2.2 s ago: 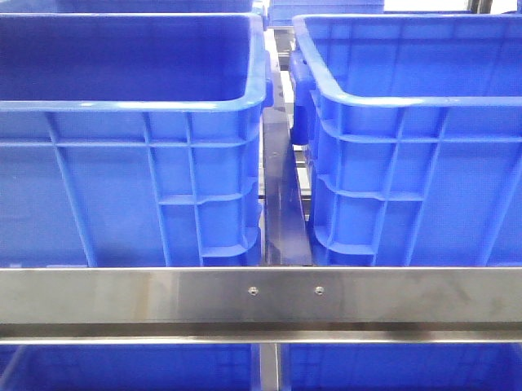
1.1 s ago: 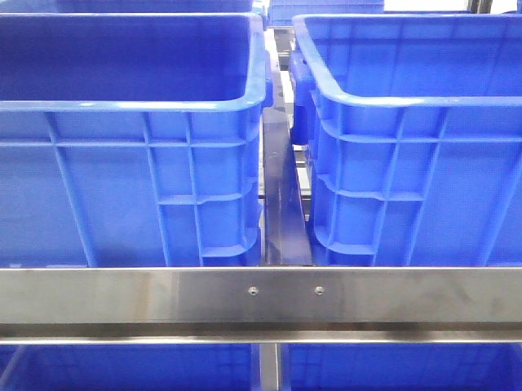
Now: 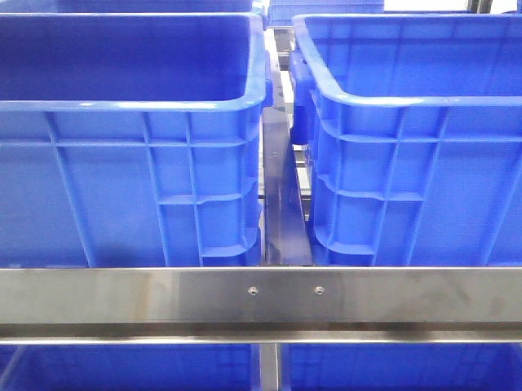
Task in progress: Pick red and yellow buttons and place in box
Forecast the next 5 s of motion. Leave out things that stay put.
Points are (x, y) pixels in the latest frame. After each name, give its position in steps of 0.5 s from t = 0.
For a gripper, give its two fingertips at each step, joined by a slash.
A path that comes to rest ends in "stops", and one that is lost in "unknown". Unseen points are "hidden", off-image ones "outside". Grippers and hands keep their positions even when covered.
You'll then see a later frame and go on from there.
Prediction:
left gripper: outside outside (40, 86)/(113, 76) (46, 121)/(123, 109) (71, 149)/(133, 139) (89, 121)/(133, 114) (96, 68)/(128, 63) outside outside outside outside

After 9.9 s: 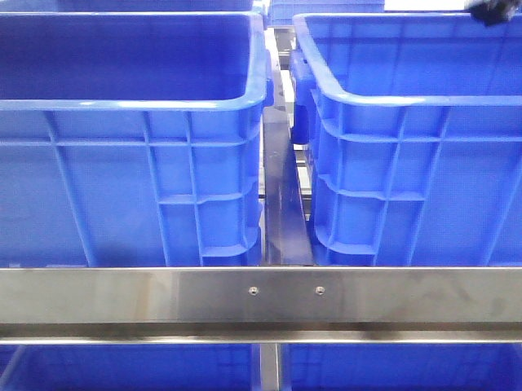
red push button: (493, 8) (450, 67) hidden hidden hidden hidden hidden hidden hidden hidden hidden
right gripper: outside (439, 61)/(464, 66) (427, 101)/(451, 106) (419, 117)/(445, 122) (413, 127)/(441, 132) (388, 116)/(448, 127) outside outside outside outside outside

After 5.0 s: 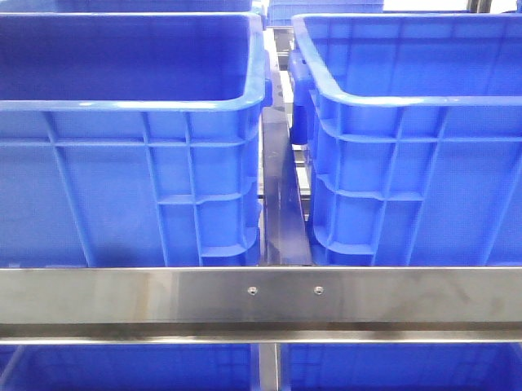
left gripper: outside outside outside outside (0, 152)/(38, 147) (1, 129)/(34, 123) (3, 102)/(30, 95) outside outside outside outside

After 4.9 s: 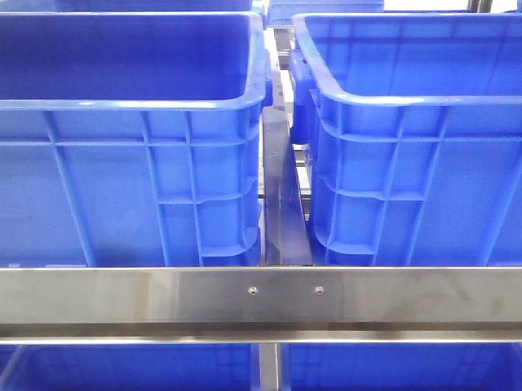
yellow push button: hidden hidden hidden hidden hidden hidden hidden hidden (431, 1) (491, 50) (520, 90)
right gripper: outside outside outside outside outside outside outside outside outside (506, 68)/(520, 72) (511, 96)/(520, 99)

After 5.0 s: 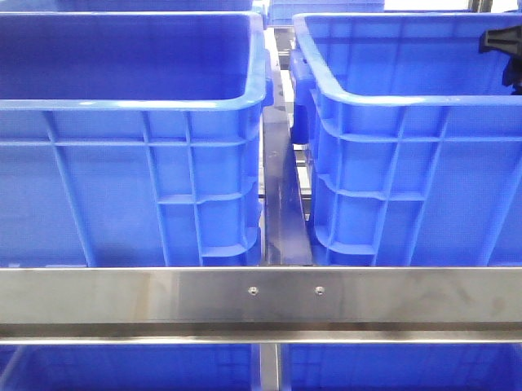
yellow push button: (520, 90) (513, 96) (511, 102) stops
right gripper: (511, 96)/(520, 99) (498, 107)/(520, 111) (488, 111)/(520, 116) (481, 72)/(520, 83) outside outside outside outside outside outside outside

